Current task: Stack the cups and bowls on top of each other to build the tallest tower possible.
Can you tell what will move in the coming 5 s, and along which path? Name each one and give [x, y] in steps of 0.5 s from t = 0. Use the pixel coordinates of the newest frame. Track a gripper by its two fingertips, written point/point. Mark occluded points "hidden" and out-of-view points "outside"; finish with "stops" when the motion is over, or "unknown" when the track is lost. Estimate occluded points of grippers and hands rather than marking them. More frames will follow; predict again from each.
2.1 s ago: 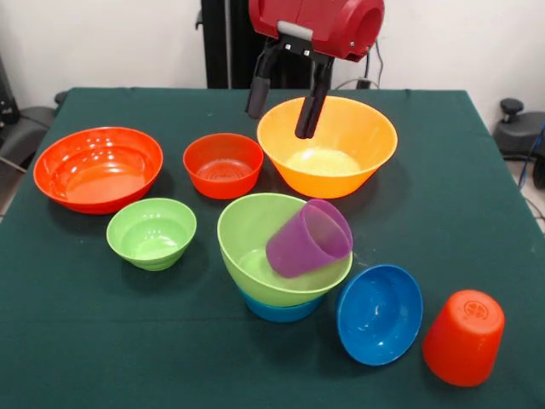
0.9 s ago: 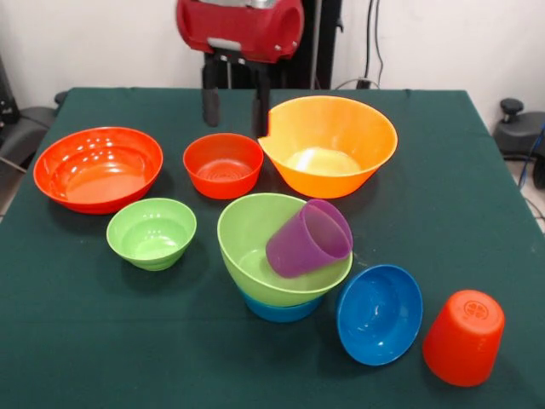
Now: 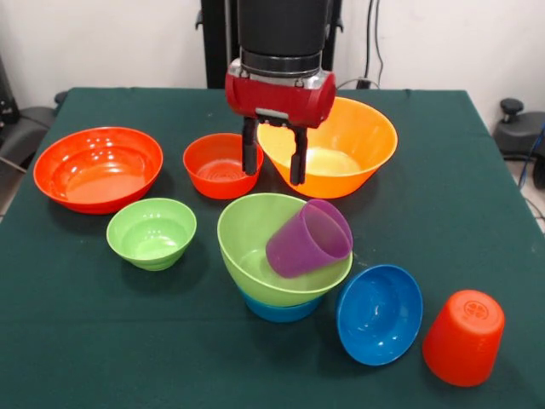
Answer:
gripper: [296, 183]/[261, 175] [293, 181]/[258, 174] [289, 183]/[252, 176] [261, 205]/[223, 198] [250, 227]/[213, 221] [242, 230]/[205, 224] [200, 219]/[164, 214] [202, 235]/[167, 230] [218, 259]/[183, 254] [190, 258]/[156, 252] [171, 251]/[139, 243]

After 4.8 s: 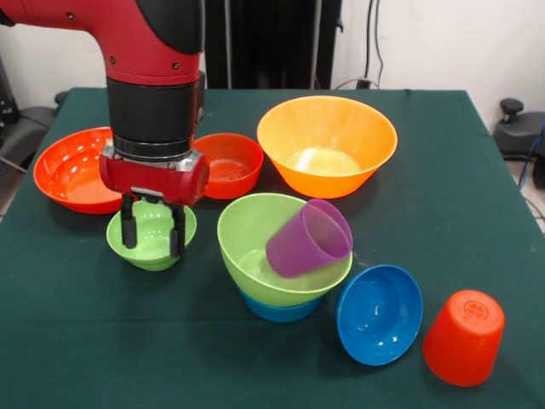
small green bowl: [152, 233] [152, 233] [151, 232] [143, 223] [136, 220] [122, 231] [131, 237] stops
gripper: [174, 254]/[140, 247] [186, 240]/[155, 233] [191, 231]/[164, 223] [173, 231]/[148, 223] [159, 233]/[135, 224] [146, 244]/[122, 235] [146, 253]/[121, 243] [154, 253]/[129, 243] [149, 251]/[124, 240] [139, 254]/[113, 243] [152, 261]/[125, 250]

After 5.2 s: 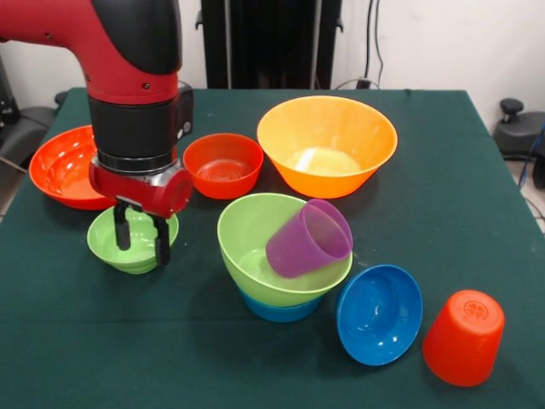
gripper: [164, 262]/[136, 251] [167, 262]/[138, 250] [139, 260]/[110, 248] [137, 257]/[110, 245] [149, 267]/[124, 255] [157, 267]/[132, 255] [155, 263]/[131, 251] [140, 250]/[117, 237] [138, 243]/[113, 230] [149, 249]/[125, 237] [151, 256]/[126, 244]

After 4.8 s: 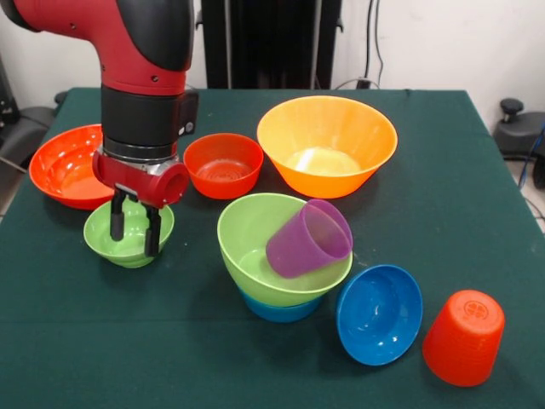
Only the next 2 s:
small green bowl: [129, 231] [129, 231] [126, 228] [122, 226] [99, 228]
gripper: [152, 254]/[128, 242] [155, 257]/[130, 245] [159, 257]/[135, 245] [167, 258]/[143, 246] [123, 243]/[123, 243]

